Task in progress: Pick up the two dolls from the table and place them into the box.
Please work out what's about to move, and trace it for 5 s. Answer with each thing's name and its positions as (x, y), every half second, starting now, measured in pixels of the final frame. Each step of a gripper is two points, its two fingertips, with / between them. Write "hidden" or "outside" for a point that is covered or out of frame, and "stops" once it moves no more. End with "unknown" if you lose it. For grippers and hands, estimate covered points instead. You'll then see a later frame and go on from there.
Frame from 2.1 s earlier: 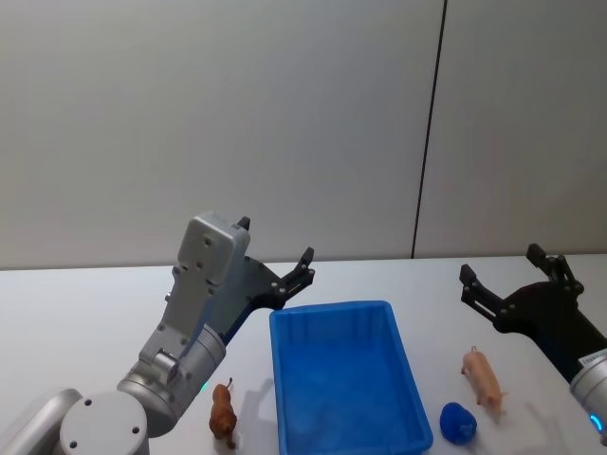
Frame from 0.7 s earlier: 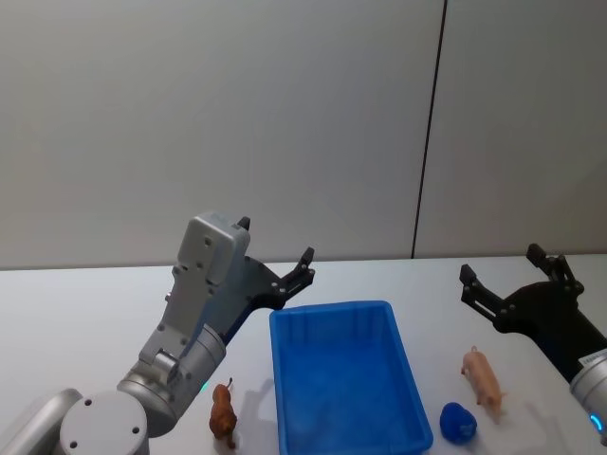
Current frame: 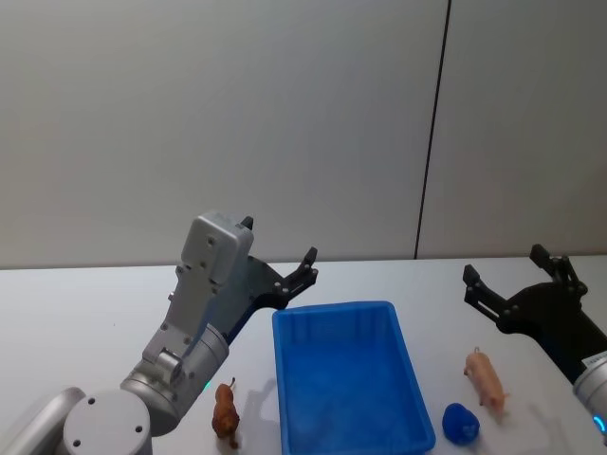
brown toy lion: (223, 414) (223, 414) (223, 414) (223, 414) (223, 414) (223, 414) (223, 414) (223, 414) (221, 406) (216, 391) (209, 344)
robot's left gripper: (245, 220)/(306, 249) (237, 228)/(298, 256) (217, 264)/(276, 287) (206, 301)/(263, 321) (205, 337)/(259, 356) (205, 370)/(258, 387) (201, 392)/(254, 407) (203, 404)/(252, 418) (211, 408)/(239, 416) (197, 393)/(220, 401) (188, 340)/(213, 351)

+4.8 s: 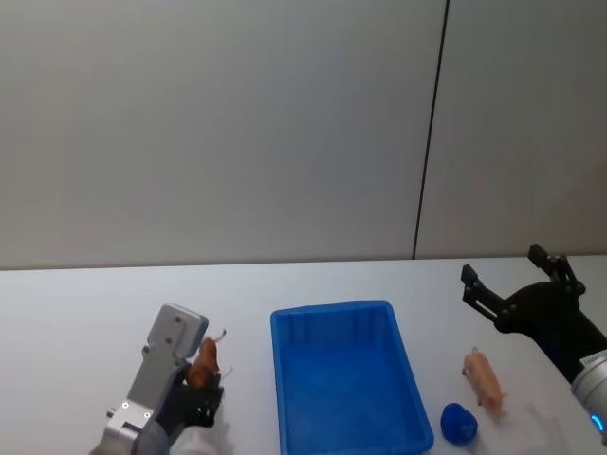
brown toy lion: (204, 366) (217, 312) (264, 287) (316, 369) (330, 409) stops
robot's left gripper: (187, 363)/(211, 373) (203, 312)/(227, 325) (248, 287)/(271, 302) (295, 280)/(326, 305) (315, 277)/(359, 321) (285, 269)/(331, 310) (230, 261)/(282, 296) (182, 255)/(238, 287) (166, 254)/(224, 284) (161, 253)/(219, 283) (160, 253)/(218, 283)
robot's right gripper: (463, 274)/(526, 253) (463, 274)/(526, 253) (463, 274)/(526, 253) (463, 274)/(526, 253) (463, 274)/(526, 253) (463, 274)/(526, 253) (463, 274)/(526, 253) (476, 284)/(538, 264) (490, 312)/(548, 295) (483, 343)/(538, 328) (469, 363)/(520, 349)

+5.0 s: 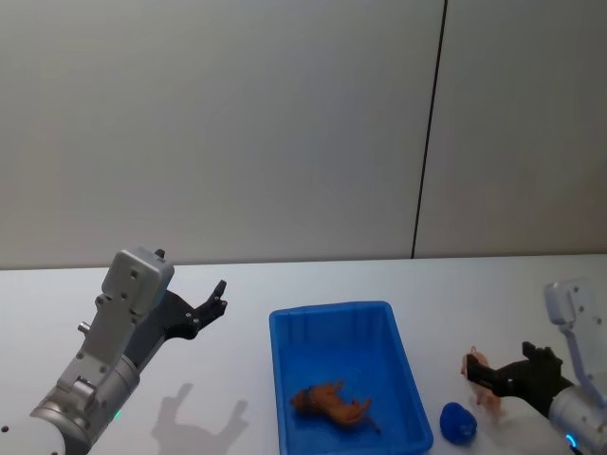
pink toy pig: (483, 380) (483, 380) (482, 379) (480, 369) (471, 334) (439, 304) (377, 352) (352, 384) stops
robot's right gripper: (469, 363)/(520, 349) (460, 367)/(510, 357) (458, 373)/(496, 367) (465, 369)/(482, 366) (459, 328)/(476, 324) (427, 295)/(444, 288) (371, 295)/(395, 280) (322, 311)/(362, 278) (360, 320)/(403, 288) (416, 348)/(461, 316) (465, 378)/(511, 346)

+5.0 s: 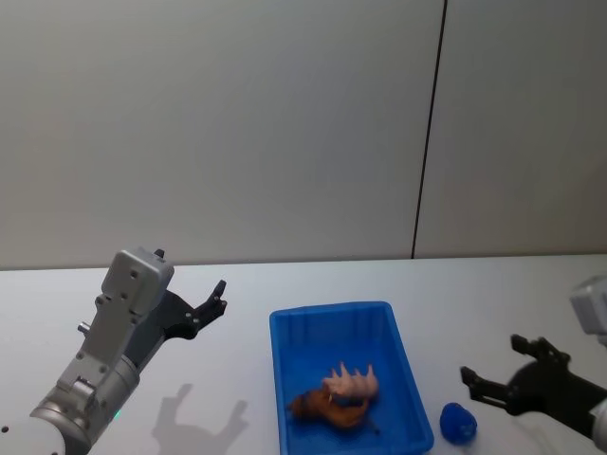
blue rubber duck: (458, 424) (458, 424) (458, 424) (458, 424) (458, 424) (458, 424) (459, 418) (457, 384) (433, 337) (374, 314) (375, 377)
robot's right gripper: (465, 378)/(511, 346) (483, 410)/(527, 377) (473, 439)/(513, 402) (458, 451)/(496, 413) (447, 444)/(485, 407) (442, 437)/(474, 410) (445, 427)/(464, 412) (445, 394)/(461, 381) (423, 341)/(437, 329) (356, 323)/(373, 306) (325, 324)/(361, 289)

